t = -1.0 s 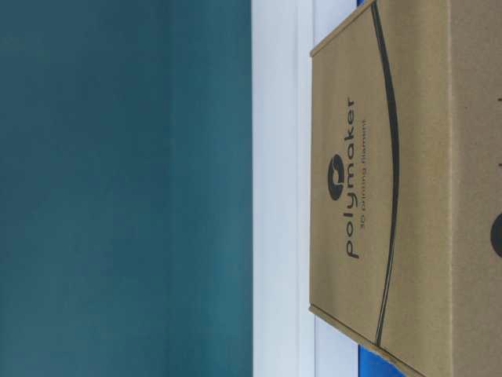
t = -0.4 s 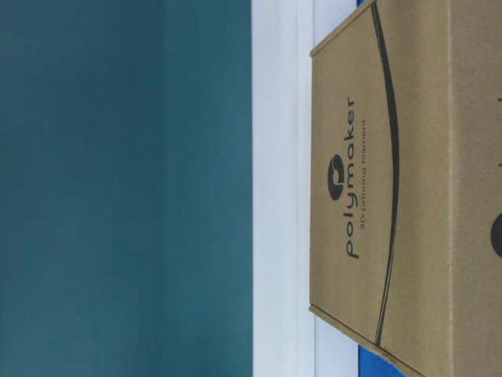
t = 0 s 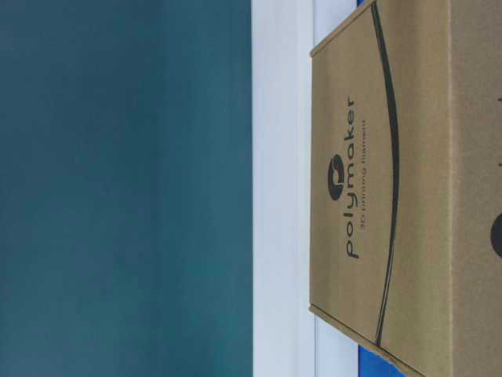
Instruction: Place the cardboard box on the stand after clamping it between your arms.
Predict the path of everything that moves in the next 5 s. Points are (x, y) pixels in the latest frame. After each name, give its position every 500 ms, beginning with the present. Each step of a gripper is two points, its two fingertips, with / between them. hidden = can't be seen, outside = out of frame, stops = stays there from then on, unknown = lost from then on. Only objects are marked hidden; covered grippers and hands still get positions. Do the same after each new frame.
brown cardboard box: (424, 185) (424, 185) (424, 185) (424, 185) (386, 186) (294, 186) (224, 186) (220, 179) (241, 187) (238, 187) (228, 186)
left gripper: outside outside outside outside (346, 341)/(364, 363) (253, 343)/(266, 371) (186, 346)/(195, 375) (191, 340)/(200, 365) (218, 338)/(226, 352) (214, 327)/(223, 341) (202, 312)/(208, 325)
right gripper: outside outside outside outside (348, 35)/(374, 11) (259, 40)/(282, 9) (193, 45)/(211, 9) (192, 48)/(208, 13) (210, 66)/(228, 30) (213, 76)/(231, 42) (212, 85)/(230, 56)

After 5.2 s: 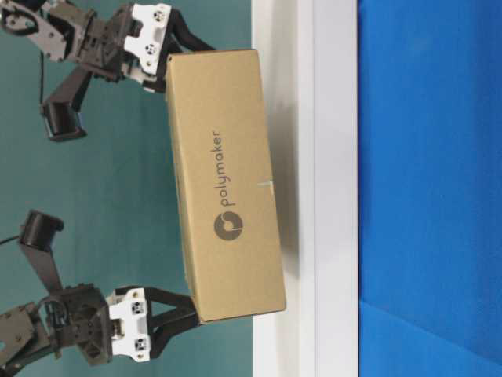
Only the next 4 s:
brown cardboard box: (225, 185) (209, 180) (227, 183) (248, 179) (247, 175) (250, 179) stops
left gripper: (198, 306)/(202, 318) (175, 286)/(176, 295) (188, 286)/(191, 296) (213, 284)/(219, 294) (210, 280)/(215, 288) (209, 291)/(213, 295) outside outside outside
right gripper: (212, 88)/(229, 61) (206, 90)/(221, 64) (223, 91)/(244, 68) (239, 90)/(260, 66) (244, 84)/(267, 62) (248, 83)/(273, 64) outside outside outside

